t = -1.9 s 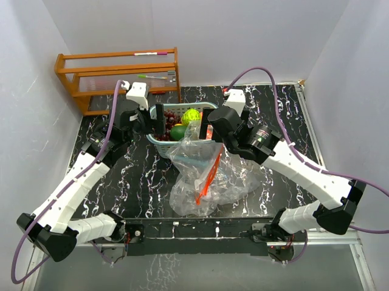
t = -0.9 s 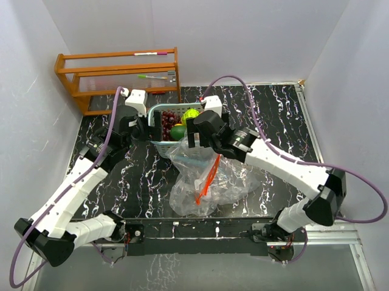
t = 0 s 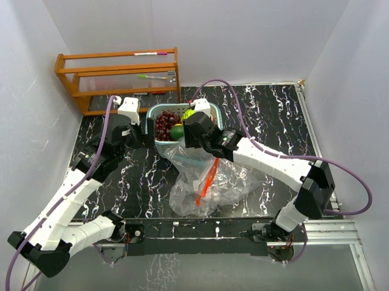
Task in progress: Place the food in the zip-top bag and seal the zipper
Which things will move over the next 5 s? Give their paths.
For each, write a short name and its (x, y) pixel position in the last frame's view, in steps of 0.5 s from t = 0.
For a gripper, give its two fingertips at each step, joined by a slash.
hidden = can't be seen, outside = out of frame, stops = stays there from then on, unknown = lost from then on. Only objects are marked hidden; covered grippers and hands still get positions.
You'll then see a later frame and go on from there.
clear zip-top bag with orange zipper and white slider: (196, 154) (202, 137) (215, 122) (227, 116) (214, 120) (204, 125) (208, 129) (214, 132) (204, 154) (196, 173) (194, 173)
robot's left gripper: (128, 130)/(153, 133) (128, 130)/(153, 133) (142, 118)/(163, 119) (172, 123)/(180, 120) (183, 116)/(177, 110) (189, 117)/(180, 112) (188, 115)/(187, 115) (192, 120)/(192, 120) (188, 128)/(189, 128) (184, 131)/(184, 131) (171, 143)/(172, 143)
robot's right gripper: (187, 138)/(198, 136) (200, 133)/(201, 132) (230, 98)/(231, 98) (254, 93)/(254, 93) (238, 98)/(238, 98) (223, 106)/(223, 105) (227, 108)/(227, 107) (235, 114)/(244, 114) (230, 128)/(250, 131) (221, 137)/(242, 139) (200, 158)/(218, 158)

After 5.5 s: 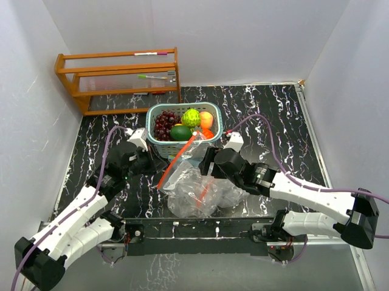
clear zip-top bag with orange zipper: (199, 191) (199, 191) (199, 191) (199, 191) (199, 192) (200, 193) (204, 196) (208, 198) stops
robot's left gripper: (165, 163)/(166, 163) (170, 163)/(179, 163) (171, 155)/(185, 158) (178, 156)/(190, 160) (189, 163)/(190, 163) (171, 135)/(172, 135) (171, 151)/(172, 151) (183, 162)/(183, 162) stops
robot's right gripper: (200, 164)/(217, 166) (206, 168)/(222, 170) (201, 169)/(218, 170) (202, 169)/(218, 170) (202, 169)/(218, 169) (196, 150)/(212, 152) (197, 152)/(212, 155) (196, 152)/(209, 156) (190, 151)/(201, 155) (190, 150)/(198, 154) (193, 150)/(194, 150)

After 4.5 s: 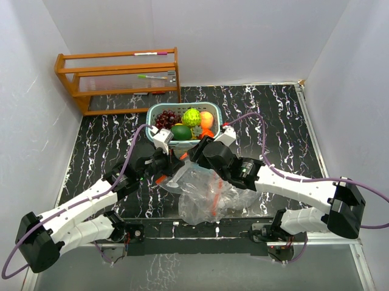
clear zip-top bag with orange zipper and white slider: (197, 176) (197, 176) (196, 175) (196, 175) (196, 175) (196, 175) (196, 175) (199, 176) (204, 180) stops
clear zip-top bag with orange zipper: (208, 198) (208, 198) (208, 198) (208, 198) (208, 198) (208, 198) (208, 198) (210, 197) (213, 197) (215, 196) (218, 196)
robot's left gripper: (183, 162)/(184, 162) (183, 162)/(184, 162) (183, 161)/(184, 161) (183, 160)/(184, 160) (183, 161)/(183, 161) (184, 161)/(185, 161) (184, 161)/(184, 162) (170, 153)/(186, 164) (186, 159)/(191, 163) (194, 167)/(197, 171) (199, 170)/(199, 170)
robot's right gripper: (189, 150)/(198, 154) (193, 150)/(194, 150) (189, 150)/(196, 153) (185, 149)/(193, 153) (187, 149)/(191, 151) (187, 147)/(193, 150) (189, 148)/(190, 149) (198, 153)/(199, 153) (197, 160)/(198, 159) (196, 161)/(197, 160) (194, 163)/(195, 162)

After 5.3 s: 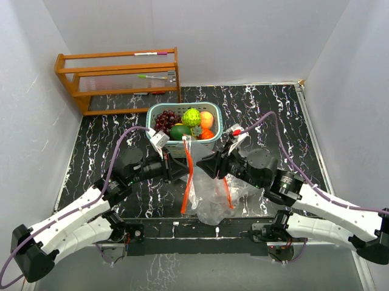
robot's right gripper: (197, 162)/(202, 158) (188, 168)/(196, 163) (189, 168)/(193, 165) (196, 163)/(197, 163) (192, 162)/(198, 160) (185, 154)/(192, 152) (185, 154)/(192, 152) (192, 154)/(199, 152) (185, 155)/(193, 152) (183, 156)/(191, 154) (191, 157)/(200, 155)

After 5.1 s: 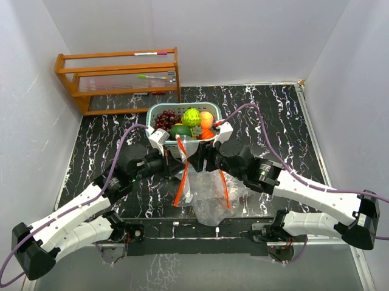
clear zip-top bag with orange zipper and white slider: (199, 175) (199, 174) (199, 174) (200, 174) (200, 175) (199, 175) (201, 173) (204, 171) stops
robot's left gripper: (185, 165)/(186, 165) (185, 165)/(186, 165) (185, 164)/(185, 165) (184, 164)/(185, 165) (184, 165)/(184, 166) (181, 164)/(181, 164) (172, 160)/(173, 161) (180, 151)/(196, 160) (196, 148)/(199, 150) (197, 150)/(199, 151) (183, 148)/(198, 150)
robot's right gripper: (188, 158)/(201, 154) (183, 159)/(196, 155) (189, 158)/(203, 155) (190, 159)/(197, 157) (187, 164)/(188, 163) (197, 160)/(199, 159) (210, 158)/(211, 158) (206, 153)/(207, 153) (203, 149)/(204, 149) (199, 150)/(200, 149) (198, 150)/(199, 149)

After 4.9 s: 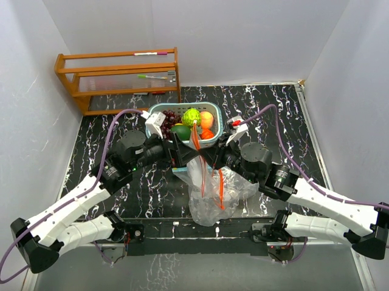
clear zip-top bag with orange zipper and white slider: (204, 169) (204, 169) (204, 169) (204, 170) (203, 170) (201, 167) (201, 166) (197, 168) (194, 171) stops
robot's left gripper: (184, 149)/(198, 152) (181, 141)/(198, 141) (186, 139)/(197, 139) (193, 139)/(195, 139) (190, 141)/(191, 141) (184, 134)/(184, 134) (182, 136)/(183, 137) (182, 135)/(182, 136) (181, 134)/(181, 135) (182, 132)/(183, 132) (177, 131)/(177, 131)
robot's right gripper: (198, 150)/(199, 149) (198, 150)/(199, 149) (198, 150)/(199, 149) (198, 150)/(200, 150) (205, 149)/(207, 149) (220, 141)/(222, 141) (221, 136)/(223, 135) (193, 150)/(204, 145) (194, 138)/(208, 134) (186, 145)/(201, 142) (200, 145)/(202, 145)

